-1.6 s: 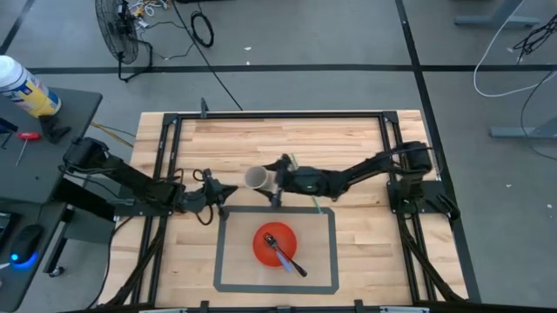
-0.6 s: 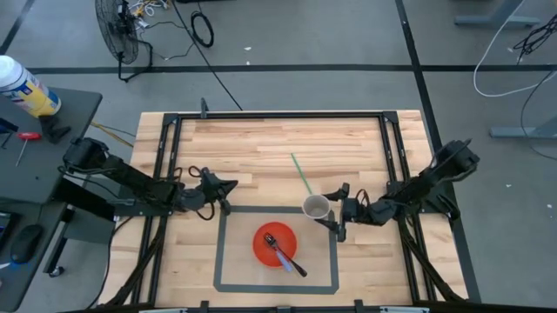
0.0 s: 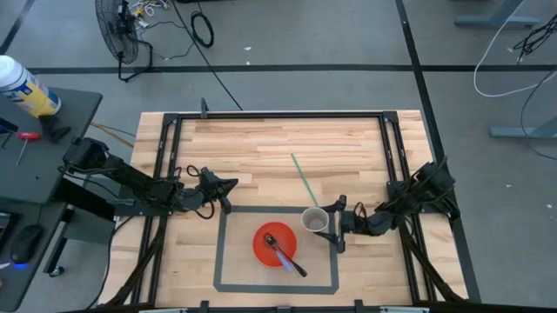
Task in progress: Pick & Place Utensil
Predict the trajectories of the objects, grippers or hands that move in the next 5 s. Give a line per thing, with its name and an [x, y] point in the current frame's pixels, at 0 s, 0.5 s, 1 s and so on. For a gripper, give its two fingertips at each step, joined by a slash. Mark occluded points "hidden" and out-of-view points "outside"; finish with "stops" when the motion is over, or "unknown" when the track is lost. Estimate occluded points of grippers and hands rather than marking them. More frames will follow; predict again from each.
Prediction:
robot's left gripper: [238, 180]/[239, 181] [239, 181]/[239, 181] [239, 182]/[239, 183] [239, 182]/[240, 183] [239, 182]/[239, 182] [242, 188]/[242, 189] [243, 200]/[243, 200] [243, 202]/[243, 202] [243, 201]/[243, 202] [242, 192]/[242, 192] [243, 195]/[243, 195]
robot's right gripper: [313, 231]/[315, 210] [311, 231]/[313, 210] [312, 236]/[314, 212] [322, 240]/[321, 217] [342, 227]/[341, 204] [333, 180]/[342, 162] [298, 172]/[310, 162] [301, 177]/[309, 170] [301, 179]/[306, 175] [302, 178]/[303, 177] [292, 163]/[294, 162]

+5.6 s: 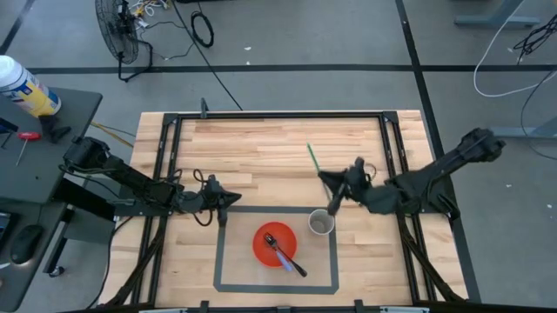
green straw: [319, 171] [326, 194] [323, 213] [313, 219] [309, 216] stops
robot's left gripper: [242, 196]/[242, 197] [242, 194]/[242, 194] [241, 192]/[241, 192] [241, 192]/[241, 192] [241, 192]/[241, 192] [241, 192]/[241, 192] [241, 192]/[241, 192] [236, 175]/[236, 175] [217, 166]/[217, 167] [209, 165]/[210, 166] [214, 177]/[214, 177]
robot's right gripper: [318, 172]/[320, 170] [327, 200]/[327, 198] [319, 217]/[319, 214] [314, 221]/[314, 218] [316, 218]/[315, 209] [329, 215]/[327, 205] [321, 178]/[321, 169] [329, 133]/[330, 132] [351, 149]/[351, 149] [359, 160]/[359, 160] [350, 170]/[350, 170]

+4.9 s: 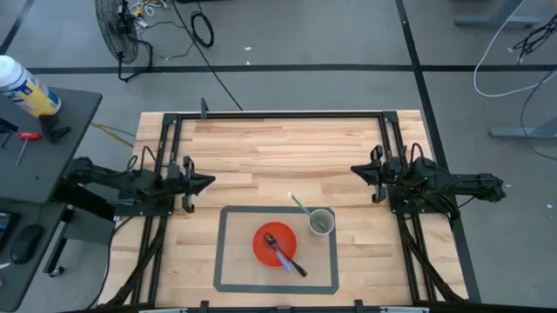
robot's left gripper: [215, 177]/[215, 177] [214, 179]/[214, 179] [214, 191]/[214, 191] [216, 182]/[216, 182] [217, 176]/[217, 176] stops
robot's right gripper: [351, 169]/[351, 169] [350, 180]/[350, 180] stops

